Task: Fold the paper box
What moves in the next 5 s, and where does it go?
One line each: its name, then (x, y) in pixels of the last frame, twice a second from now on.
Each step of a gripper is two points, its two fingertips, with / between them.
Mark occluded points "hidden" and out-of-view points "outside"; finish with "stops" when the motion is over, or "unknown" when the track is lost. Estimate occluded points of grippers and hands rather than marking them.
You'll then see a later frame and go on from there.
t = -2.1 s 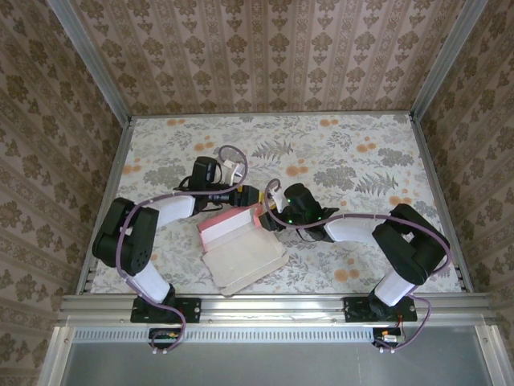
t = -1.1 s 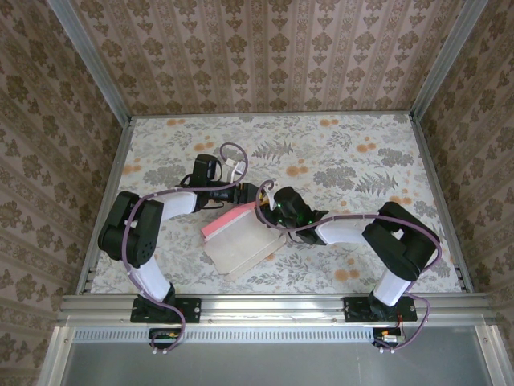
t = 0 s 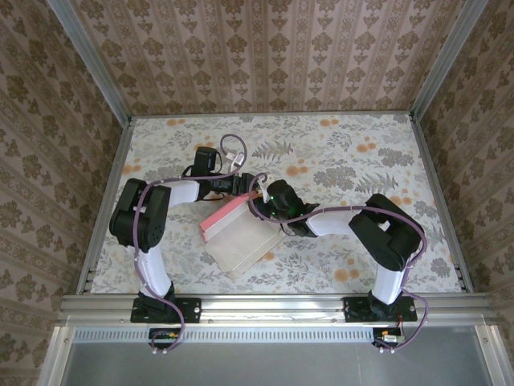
pink paper box: (242, 235) (241, 234) (243, 232) (246, 230) (248, 228) (248, 228) (248, 228) (248, 228) (248, 228) (253, 234) (255, 233)
robot's left gripper: (258, 188)/(263, 186) (260, 188)/(265, 184) (261, 186)/(265, 183) (262, 187)/(266, 184) (262, 188)/(267, 184) (253, 175)/(262, 173) (252, 180)/(266, 186) (258, 186)/(272, 197) (259, 188)/(269, 198) (263, 191)/(267, 195) (261, 189)/(265, 193)
robot's right gripper: (251, 200)/(258, 196) (250, 195)/(255, 193) (254, 193)/(257, 191) (261, 191)/(264, 190) (262, 192)/(269, 189) (264, 206)/(277, 200) (282, 214)/(306, 207) (302, 221)/(326, 217) (303, 221)/(327, 218) (303, 223)/(327, 220) (303, 225)/(326, 224)

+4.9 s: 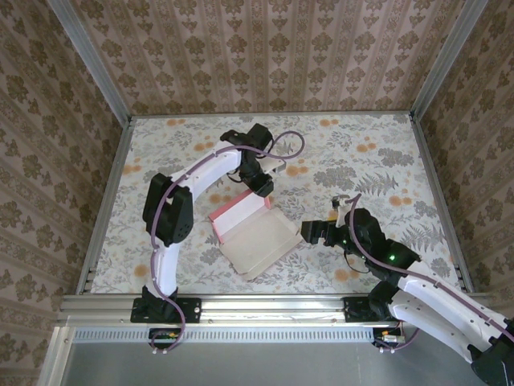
pink paper box: (254, 234) (258, 228) (261, 227) (263, 226) (269, 233) (273, 240) (274, 242) stops
robot's left gripper: (262, 190)/(266, 194) (240, 190)/(245, 190) (236, 199)/(241, 197) (233, 204)/(240, 199) (226, 189)/(238, 191) (244, 197)/(252, 206) (258, 193)/(262, 201) (261, 196)/(264, 204) (264, 195)/(266, 201) (263, 194)/(267, 204) (263, 200)/(264, 204)
robot's right gripper: (303, 223)/(327, 220) (301, 232)/(321, 234) (288, 225)/(303, 225) (286, 217)/(290, 217) (292, 219)/(293, 218) (295, 225)/(296, 224) stops

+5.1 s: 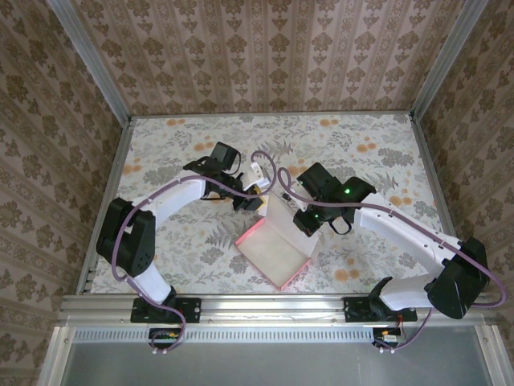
pink paper box: (278, 242) (279, 241) (280, 239) (282, 234) (285, 226) (288, 219) (286, 206) (285, 209) (288, 219) (290, 223) (291, 227)
robot's left gripper: (263, 201)/(264, 204) (265, 202)/(265, 202) (259, 202)/(259, 202) (259, 201)/(259, 201) (259, 201)/(259, 201) (260, 191)/(260, 191) (255, 179)/(255, 179) (255, 186)/(255, 186) (257, 197)/(257, 197) (258, 202)/(258, 202) (258, 208)/(258, 208)
robot's right gripper: (298, 223)/(299, 222) (295, 223)/(301, 218) (307, 231)/(322, 224) (316, 231)/(325, 229) (323, 227)/(325, 227) (325, 205)/(326, 205) (317, 186)/(318, 187) (317, 194)/(318, 195) (320, 203)/(321, 203) (321, 207)/(322, 207) (322, 210)/(323, 210)

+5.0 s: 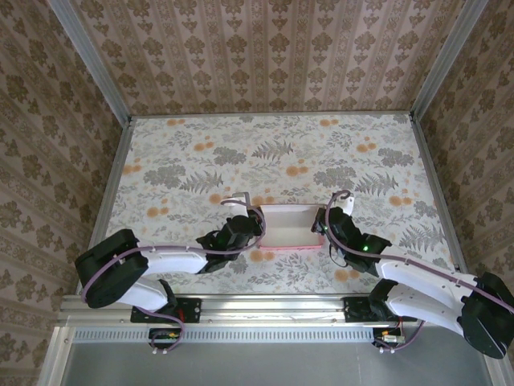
pink paper box: (291, 227) (293, 226) (294, 227) (294, 228) (294, 229) (294, 230) (294, 230) (294, 230) (299, 228) stops
robot's left gripper: (258, 208)/(258, 208) (263, 214)/(263, 214) (264, 217)/(264, 217) (264, 217)/(264, 217) (261, 224)/(269, 226) (254, 232)/(279, 246) (237, 216)/(260, 223) (251, 226)/(270, 228) (260, 231)/(275, 232) (263, 229)/(277, 232) (265, 223)/(279, 227)
robot's right gripper: (322, 210)/(323, 210) (325, 215)/(327, 215) (324, 224)/(334, 225) (320, 231)/(334, 230) (307, 219)/(320, 217) (303, 217)/(316, 217) (301, 224)/(314, 224) (301, 230)/(315, 230) (299, 231)/(311, 231) (301, 235)/(312, 235) (301, 236)/(312, 236)

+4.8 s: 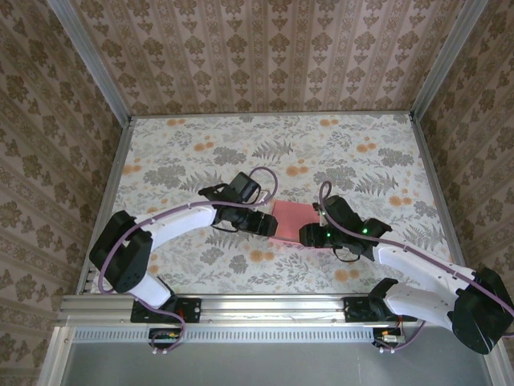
pink paper box: (302, 226) (302, 226) (304, 228) (305, 229) (305, 230) (299, 228) (289, 224) (280, 221) stops
robot's left gripper: (257, 228)/(274, 231) (268, 226)/(280, 229) (274, 228)/(280, 229) (274, 231)/(279, 232) (273, 226)/(281, 227) (261, 221)/(269, 221) (255, 224)/(263, 224) (257, 225)/(264, 225) (256, 224)/(264, 225) (244, 208)/(266, 208) (247, 212)/(267, 213)
robot's right gripper: (301, 236)/(312, 236) (301, 236)/(312, 236) (301, 238)/(311, 238) (302, 240)/(312, 240) (302, 243)/(312, 243) (289, 240)/(299, 239) (279, 233)/(288, 232) (298, 243)/(308, 242) (296, 241)/(306, 241) (297, 232)/(319, 234) (292, 233)/(315, 236)

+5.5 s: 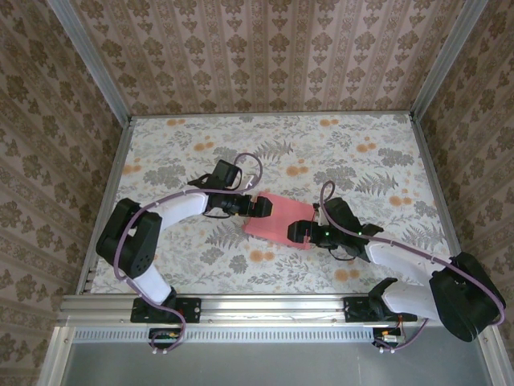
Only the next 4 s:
robot's left gripper: (250, 211)/(270, 212) (251, 215)/(272, 217) (248, 219)/(269, 221) (250, 219)/(270, 221) (252, 211)/(270, 213) (251, 207)/(270, 207) (249, 212)/(268, 209) (250, 206)/(269, 202) (249, 203)/(269, 198)
robot's right gripper: (289, 233)/(311, 237) (288, 233)/(309, 237) (288, 232)/(310, 237) (288, 232)/(310, 237) (291, 228)/(313, 232) (294, 218)/(316, 222) (293, 216)/(316, 221) (294, 212)/(316, 218) (294, 207)/(317, 213)

